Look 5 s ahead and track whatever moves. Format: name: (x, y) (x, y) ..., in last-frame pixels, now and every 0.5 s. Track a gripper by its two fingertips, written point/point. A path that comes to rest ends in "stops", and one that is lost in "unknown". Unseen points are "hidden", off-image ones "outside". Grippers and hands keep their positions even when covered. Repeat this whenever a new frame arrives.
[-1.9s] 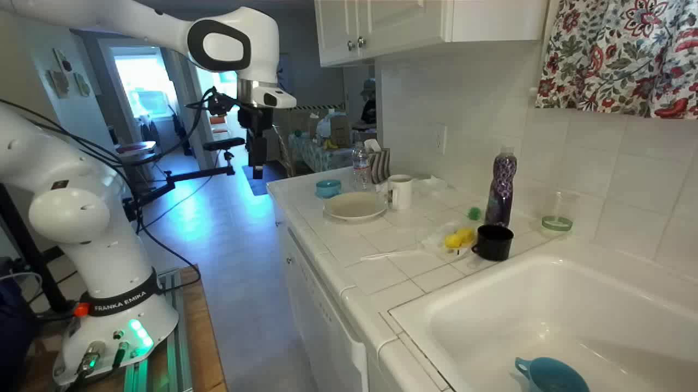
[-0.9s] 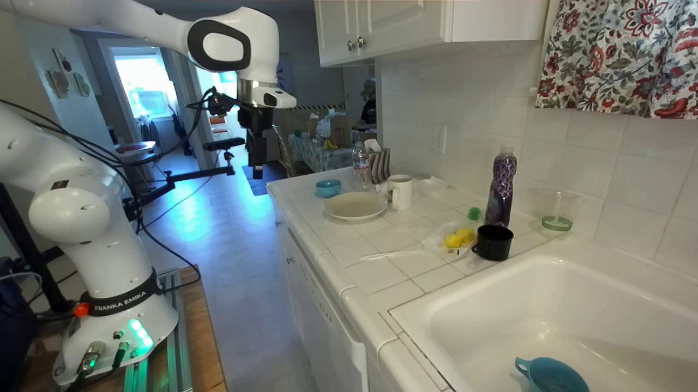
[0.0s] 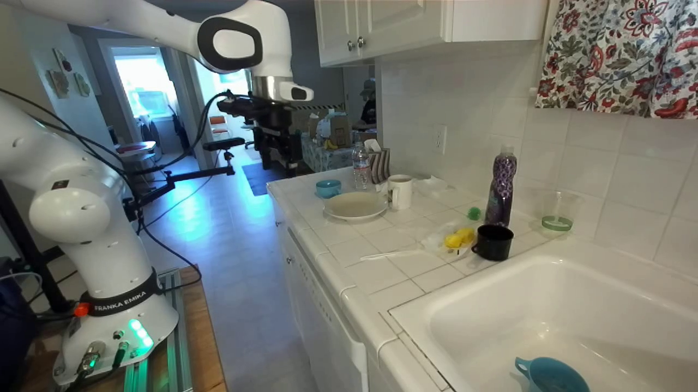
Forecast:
gripper: (291, 178)/(270, 170) (324, 170)/(299, 166) (335, 172)/(310, 168) (356, 166)/(327, 167) (362, 170)/(334, 175) (354, 168)/(332, 175) (353, 177)/(333, 181) (355, 177)/(335, 182) (351, 181)/(331, 185) (345, 189)/(326, 192) (344, 192)/(326, 195)

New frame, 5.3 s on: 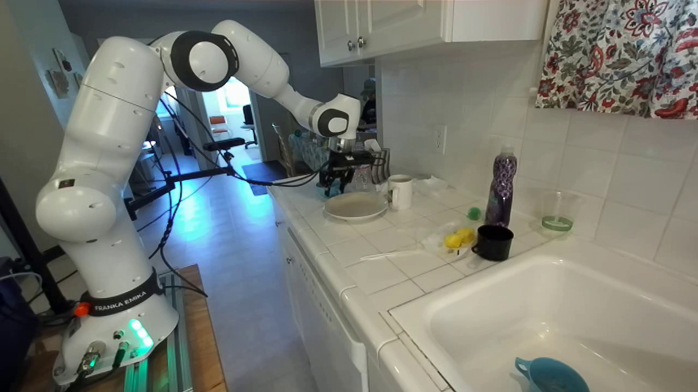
gripper: (342, 194)/(328, 196) (337, 196)/(334, 197) (337, 196)/(334, 196) (336, 195)/(334, 195) (337, 193)/(334, 194) (339, 192)/(337, 193) (344, 191)/(342, 191) (344, 191)/(341, 192) (340, 191)/(337, 192) (334, 189)/(331, 189) (334, 187)/(331, 187)

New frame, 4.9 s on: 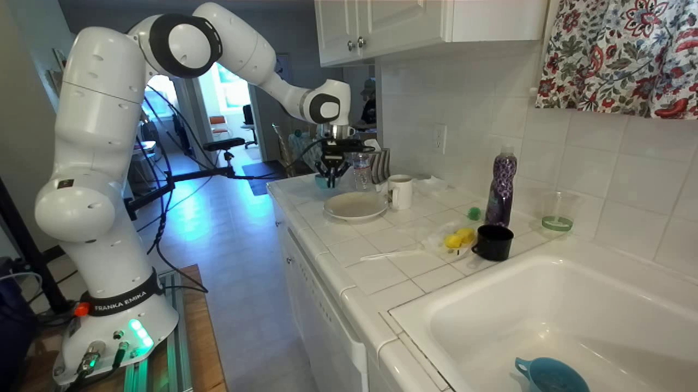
small blue bowl: (328, 181) (332, 182) (336, 183) (339, 184) (340, 183) (347, 186) (358, 185) (369, 179) (374, 176) (379, 173) (385, 172)
gripper: (333, 187)/(330, 187) (333, 188)/(330, 188) (337, 188)/(333, 188) (340, 190)/(336, 190) (339, 189)/(336, 189) (343, 191)/(340, 191) (352, 193)/(349, 193) (363, 187)/(360, 187) (367, 183)/(364, 183) (372, 180)/(369, 180) (375, 180)/(372, 179)

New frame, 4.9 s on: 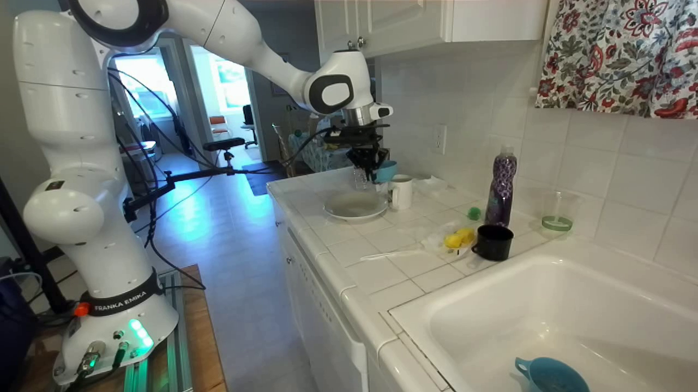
small blue bowl: (384, 172) (390, 170) (396, 168) (397, 168) (400, 171) (408, 170) (416, 169) stops
gripper: (375, 180)/(371, 180) (380, 179)/(377, 178) (386, 177)/(383, 177) (387, 176)/(383, 176) (388, 180)/(385, 180) (398, 179)/(394, 179) (408, 176)/(405, 176) (414, 175)/(411, 176) stops

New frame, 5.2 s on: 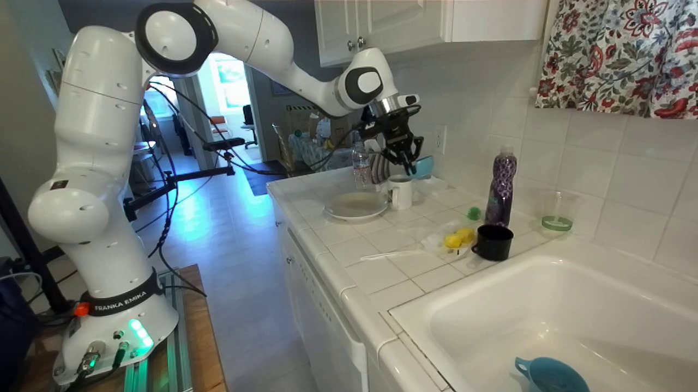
gripper: (415, 173)/(412, 174) (413, 170)/(410, 172) (413, 171)/(409, 172) (412, 168)/(408, 170) (409, 167)/(406, 168) (408, 167)/(404, 168) (406, 168)/(403, 169) (403, 166)/(400, 168) (403, 160)/(399, 161) stops

